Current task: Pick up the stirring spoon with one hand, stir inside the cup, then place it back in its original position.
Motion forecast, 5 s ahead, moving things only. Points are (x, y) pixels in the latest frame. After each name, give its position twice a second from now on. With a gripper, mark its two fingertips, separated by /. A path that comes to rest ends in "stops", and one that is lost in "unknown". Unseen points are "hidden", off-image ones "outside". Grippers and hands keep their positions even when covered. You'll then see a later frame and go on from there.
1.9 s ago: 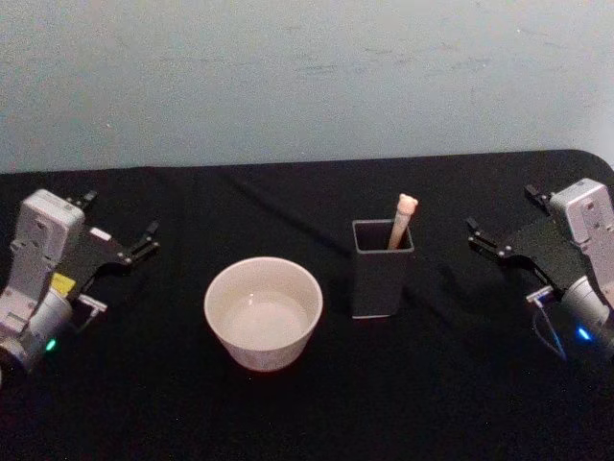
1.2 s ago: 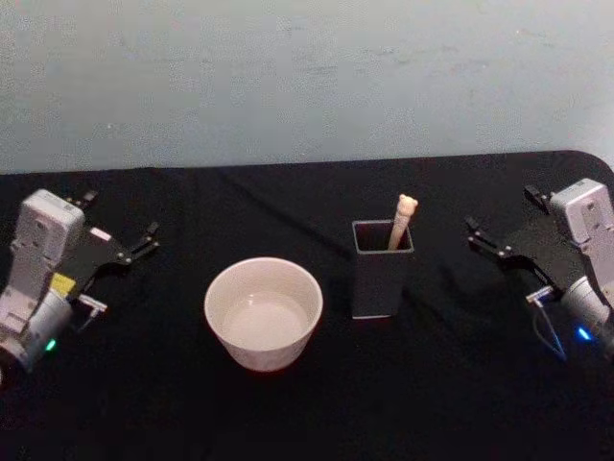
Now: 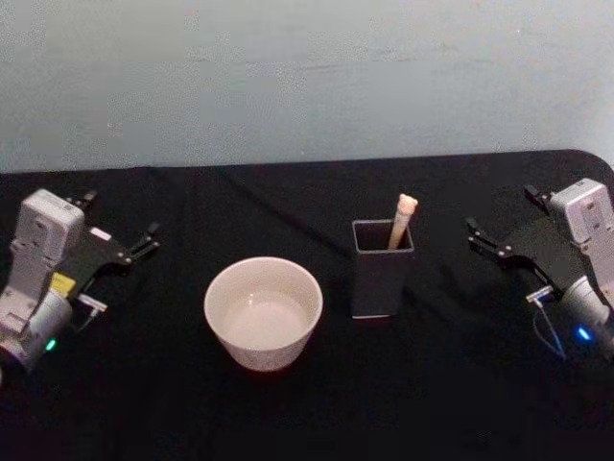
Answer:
metal spoon with cream bear handle: (393, 248) (393, 248) (393, 248) (393, 248) (393, 248) (393, 248) (393, 248) (393, 248) (391, 242) (392, 209) (382, 169)
robot's right gripper: (474, 223)/(529, 192) (473, 222)/(528, 191) (445, 229)/(494, 198) (404, 232)/(446, 201) (378, 223)/(416, 191) (373, 223)/(411, 190) (377, 218)/(406, 194) (388, 210)/(399, 202) (388, 208)/(397, 201) (392, 166)/(401, 158) (395, 115)/(405, 106)

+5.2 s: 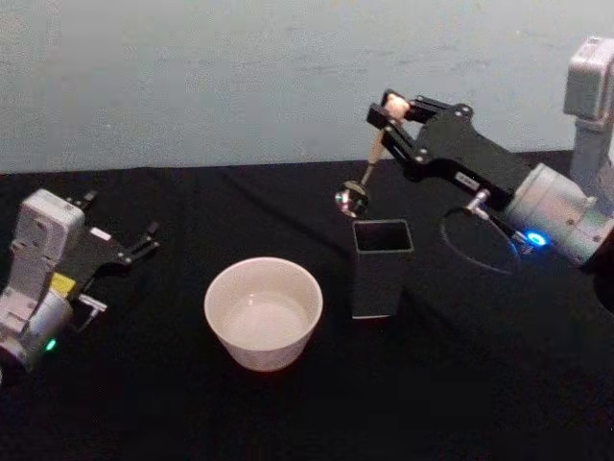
metal spoon with cream bear handle: (373, 155) (301, 200) (272, 247) (263, 264) (262, 272) (276, 276) (276, 297) (257, 290) (266, 278) (282, 266) (286, 290)
robot's right gripper: (374, 110)/(384, 101) (296, 157)/(305, 146) (261, 211)/(269, 199) (249, 232)/(256, 220) (248, 242)/(255, 229) (268, 243)/(276, 231) (269, 267)/(276, 254) (241, 262)/(248, 249) (251, 233)/(259, 221) (270, 232)/(278, 221) (274, 257)/(281, 244)

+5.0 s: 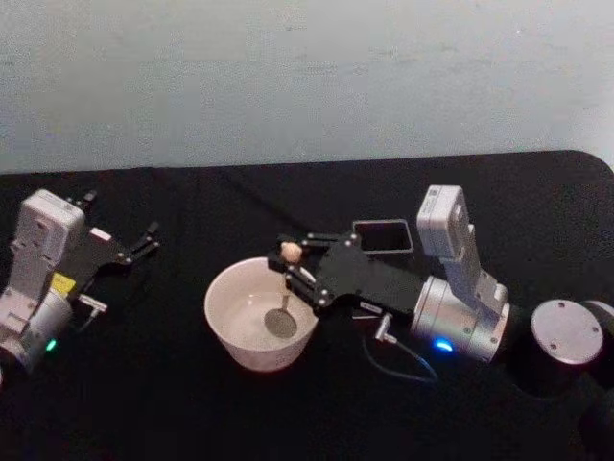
metal spoon with cream bear handle: (286, 290) (254, 302) (261, 272) (278, 267) (281, 275) (263, 282) (258, 281) (272, 269) (287, 281) (273, 301) (255, 290)
robot's right gripper: (274, 257)/(281, 244) (241, 271)/(248, 258) (251, 233)/(259, 221) (267, 231)/(275, 219) (278, 249)/(285, 237) (247, 273)/(254, 260) (248, 235)/(256, 224) (261, 231)/(269, 220) (279, 244)/(287, 232) (260, 276)/(267, 263) (242, 251)/(250, 239)

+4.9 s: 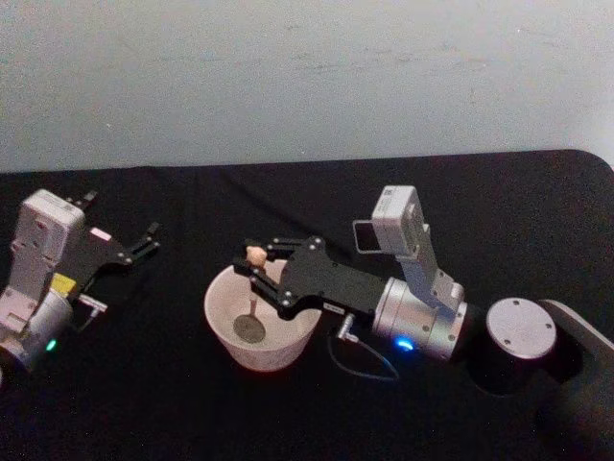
metal spoon with cream bear handle: (252, 295) (268, 269) (270, 270) (276, 255) (297, 201) (366, 165) (397, 191) (390, 216) (388, 231) (388, 241) (388, 247)
robot's right gripper: (240, 261)/(248, 248) (257, 234)/(265, 223) (259, 235)/(267, 224) (262, 224)/(270, 212) (294, 161)/(304, 149) (368, 125)/(380, 114) (398, 149)/(409, 138) (389, 176)/(400, 167) (386, 193)/(397, 186) (387, 202)/(398, 195) (386, 209)/(397, 203)

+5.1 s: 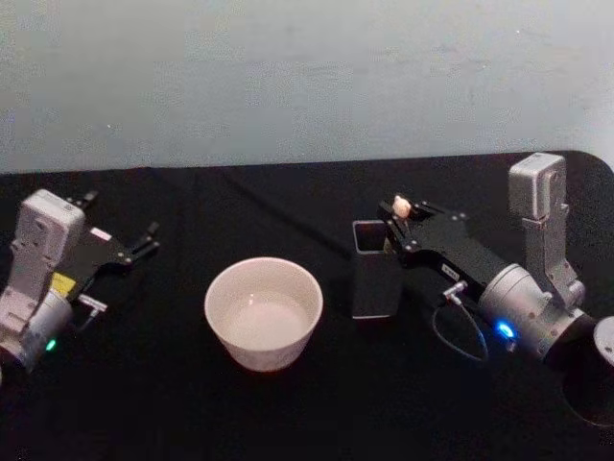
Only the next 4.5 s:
robot's right gripper: (386, 208)/(397, 202) (377, 211)/(403, 196) (367, 217)/(414, 190) (399, 153)/(454, 128) (447, 195)/(502, 176) (433, 240)/(484, 220) (434, 237)/(486, 217) stops

